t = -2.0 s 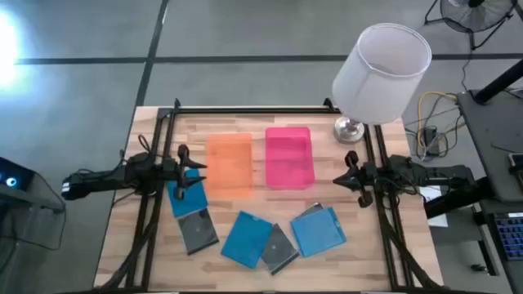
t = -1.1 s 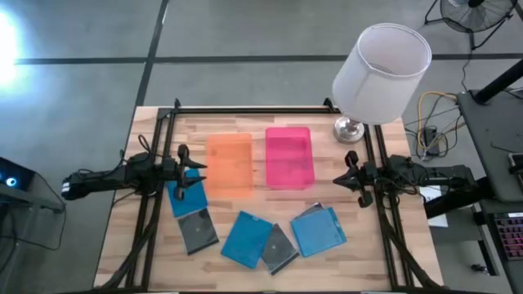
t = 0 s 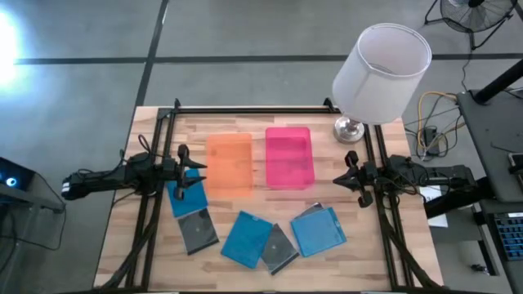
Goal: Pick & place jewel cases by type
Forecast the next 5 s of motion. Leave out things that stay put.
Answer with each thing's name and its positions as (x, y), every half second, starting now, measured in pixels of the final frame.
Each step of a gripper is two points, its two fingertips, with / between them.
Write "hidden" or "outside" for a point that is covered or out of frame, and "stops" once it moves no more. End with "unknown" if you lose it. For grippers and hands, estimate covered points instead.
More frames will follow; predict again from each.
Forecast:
robot's left gripper: (208, 169)/(207, 178) (208, 167)/(208, 176) (205, 153)/(207, 161) (206, 160)/(205, 164) (207, 161)/(206, 164) (206, 162)/(204, 163) (206, 154)/(204, 154) (237, 162)/(238, 166) (261, 199)/(264, 204) (280, 216)/(281, 224) (292, 233)/(293, 242)
robot's right gripper: (332, 182)/(332, 182) (333, 161)/(333, 161) (336, 146)/(336, 146) (319, 180)/(319, 180) (331, 207)/(332, 207) (328, 210)/(335, 207) (332, 204)/(339, 200) (334, 206)/(341, 201) (336, 212)/(342, 208) (336, 219)/(341, 215) (336, 220)/(342, 217)

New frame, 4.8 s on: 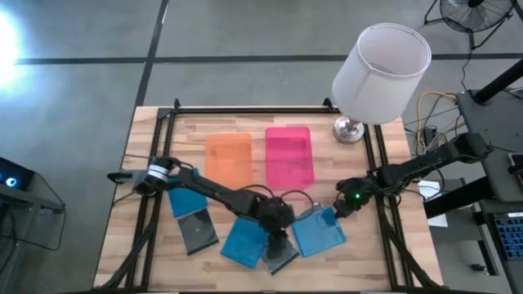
blue jewel case: (319, 232) (321, 233) (322, 223) (322, 207) (316, 187) (300, 163) (285, 143) (286, 147) (288, 153) (287, 161) (284, 168)
black jewel case: (314, 227) (315, 227) (317, 222) (321, 215) (323, 210) stops
pink plastic bin: (289, 158) (289, 158) (289, 156) (289, 154) (288, 151) (288, 146) (288, 142) (288, 142) (288, 144) (287, 155) (284, 159)
robot's left gripper: (287, 228)/(288, 236) (299, 238)/(301, 246) (305, 230)/(307, 237) (306, 214)/(309, 222) (286, 185)/(292, 193) (241, 166)/(248, 172) (228, 159)/(235, 164) (210, 152)/(216, 157) (195, 146)/(201, 152) stops
robot's right gripper: (335, 219)/(341, 216) (334, 223)/(339, 219) (330, 224)/(332, 221) (342, 214)/(343, 213) (331, 177)/(332, 177) (308, 155)/(310, 157) (288, 148)/(291, 149) (292, 160)/(305, 160) (282, 154)/(294, 153) (272, 185)/(282, 182) (295, 175)/(305, 170)

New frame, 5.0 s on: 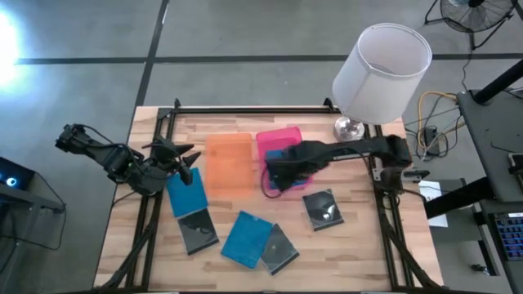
blue jewel case: (284, 168) (284, 168) (289, 168) (291, 158) (288, 167) stops
black jewel case: (323, 210) (323, 210) (323, 210) (323, 210) (323, 210) (323, 210) (315, 211) (306, 213) (305, 213) (303, 213) (305, 232)
pink plastic bin: (284, 159) (284, 159) (292, 159) (294, 153) (290, 160) stops
robot's left gripper: (194, 146)/(200, 152) (195, 147)/(201, 153) (195, 147)/(201, 152) (196, 148)/(202, 153) (197, 148)/(202, 153) (208, 158)/(213, 165) (236, 192)/(237, 199) (259, 208)/(259, 208) (264, 216)/(264, 216) (262, 211)/(262, 211) (260, 211)/(260, 212)
robot's right gripper: (295, 175)/(305, 170) (304, 160)/(314, 158) (312, 163)/(317, 164) (313, 165)/(314, 165) (312, 165)/(315, 165) (316, 184)/(327, 181) (338, 212)/(348, 212) (333, 209)/(341, 208) (317, 212)/(324, 209) (309, 221)/(315, 215) (305, 243)/(312, 238)

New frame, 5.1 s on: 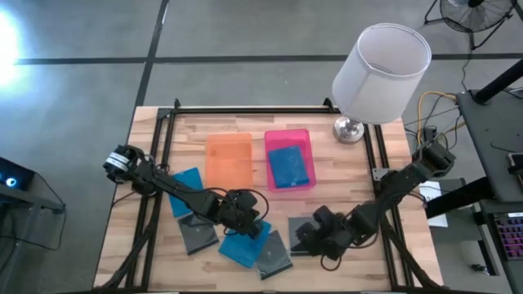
black jewel case: (306, 236) (306, 236) (307, 245) (308, 248) (308, 251) (308, 251) (309, 250) (305, 253) (301, 253) (298, 253) (294, 252)
robot's left gripper: (259, 213)/(259, 213) (282, 247)/(282, 247) (300, 273)/(300, 273) (303, 273)/(303, 273) (290, 250)/(291, 250) (292, 253)/(292, 253) (291, 255)/(291, 255) (290, 256)/(290, 256) (292, 257)/(292, 257) (288, 257)/(288, 257) (288, 259)/(288, 259)
robot's right gripper: (307, 235)/(314, 231) (304, 219)/(309, 212) (310, 233)/(314, 226) (313, 236)/(318, 229) (328, 253)/(333, 246) (328, 252)/(335, 248) (322, 249)/(327, 246) (319, 251)/(324, 249) (304, 261)/(308, 256) (303, 256)/(308, 251) (309, 252)/(311, 251)

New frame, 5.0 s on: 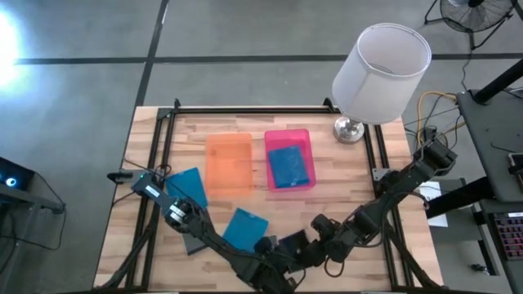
black jewel case: (294, 252) (286, 229) (280, 209) (275, 193) (272, 184) (273, 183) (271, 184) (264, 179) (233, 159) (221, 151) (220, 150)
robot's left gripper: (288, 259)/(288, 259) (250, 240)/(250, 240) (231, 203)/(233, 204) (247, 186)/(247, 188) (245, 182)/(243, 185) (240, 173)/(240, 176) (251, 175)/(250, 177) (256, 177)/(256, 178) (228, 145)/(228, 145) (216, 155)/(216, 155) (227, 155)/(227, 155)
robot's right gripper: (309, 252)/(311, 251) (301, 229)/(302, 229) (304, 212)/(304, 211) (293, 197)/(293, 196) (289, 190)/(290, 190) (291, 189)/(291, 188) (289, 190)/(290, 189) (288, 188)/(288, 188) (303, 168)/(306, 171) (301, 168)/(305, 170) (289, 193)/(292, 190)

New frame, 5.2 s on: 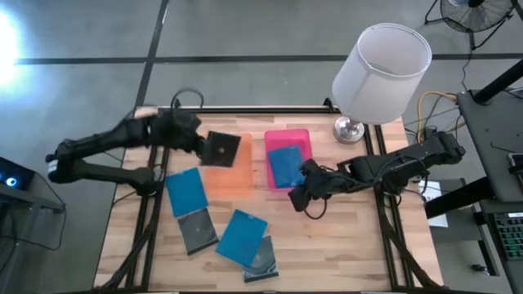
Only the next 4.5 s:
black jewel case: (220, 149) (221, 162) (222, 174) (230, 175) stops
robot's left gripper: (214, 145)/(214, 145) (216, 152)/(216, 152) (225, 167)/(225, 168) (233, 159)/(233, 164) (232, 138)/(234, 148) (229, 203)/(232, 213) (215, 234)/(221, 243) (214, 236)/(219, 244) (220, 241)/(224, 249) (224, 241)/(228, 249)
robot's right gripper: (289, 194)/(293, 191) (288, 191)/(292, 189) (289, 191)/(293, 189) (290, 191)/(294, 189) (291, 192)/(294, 191) (284, 208)/(286, 207) (271, 234)/(279, 230) (256, 233)/(264, 234) (249, 231)/(255, 231) (245, 235)/(249, 236)

